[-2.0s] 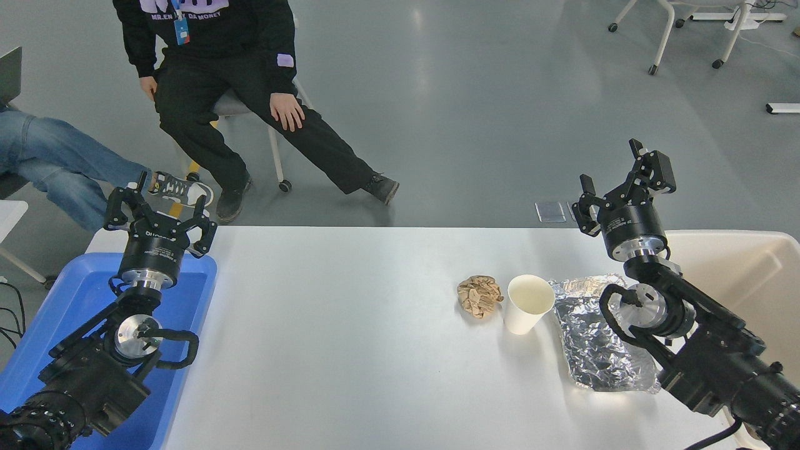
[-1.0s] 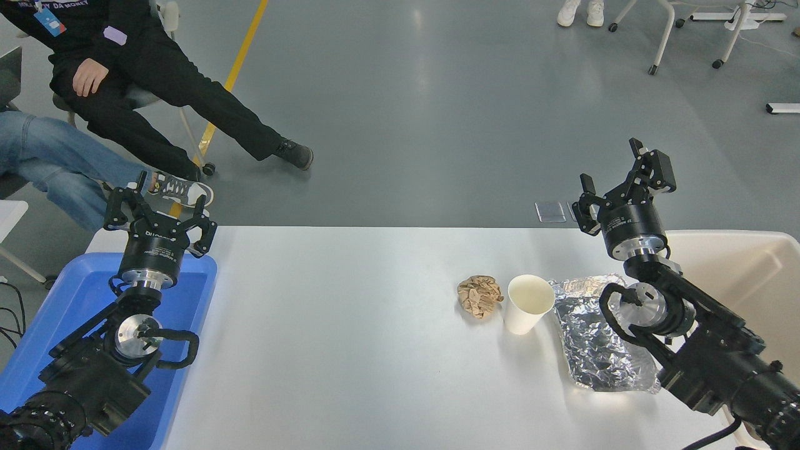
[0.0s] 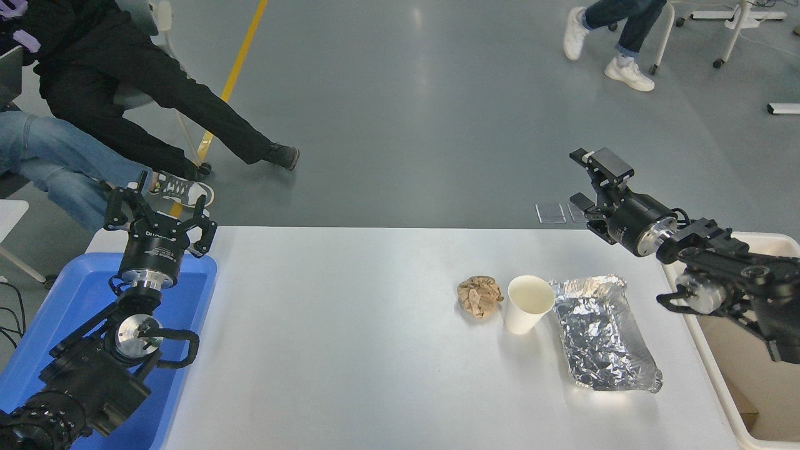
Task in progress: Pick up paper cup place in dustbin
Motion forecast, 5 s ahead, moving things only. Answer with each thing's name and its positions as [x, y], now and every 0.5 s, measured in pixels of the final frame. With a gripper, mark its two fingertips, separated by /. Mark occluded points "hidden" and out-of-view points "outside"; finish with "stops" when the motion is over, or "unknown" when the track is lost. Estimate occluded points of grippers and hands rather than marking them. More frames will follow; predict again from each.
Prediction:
robot's right gripper: [571, 156]/[574, 196] [571, 207]/[606, 231] [532, 228]/[582, 248] [533, 205]/[595, 211] [551, 190]/[613, 199] [556, 199]/[625, 208] [555, 233]/[614, 241] [534, 275]/[584, 284] [526, 294]/[572, 302] [540, 304]/[557, 308] [545, 307]/[545, 307]

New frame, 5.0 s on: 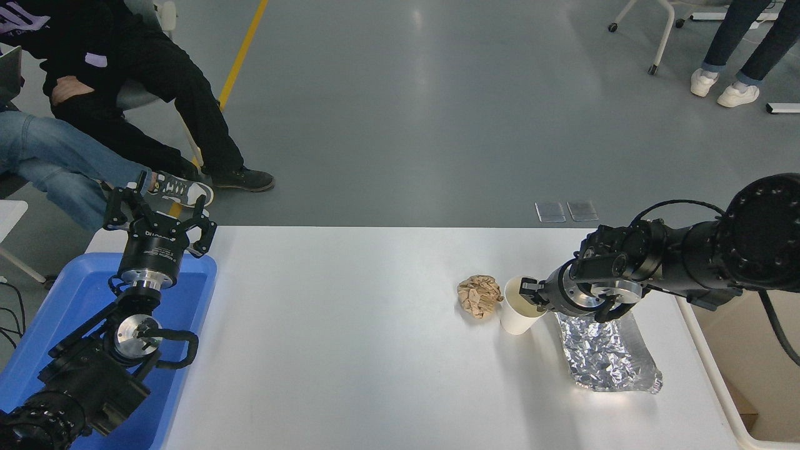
white paper cup: [522, 305] [534, 304] [542, 298] [548, 237] [571, 194] [643, 184] [733, 219] [781, 250] [790, 278] [782, 311] [751, 352]
robot's right gripper: [545, 307]/[545, 307] [553, 307]/[553, 307] [571, 296]/[571, 296] [583, 230]/[583, 230] [599, 195]/[599, 195] [689, 187]/[689, 187] [778, 235]/[778, 235] outside outside outside outside

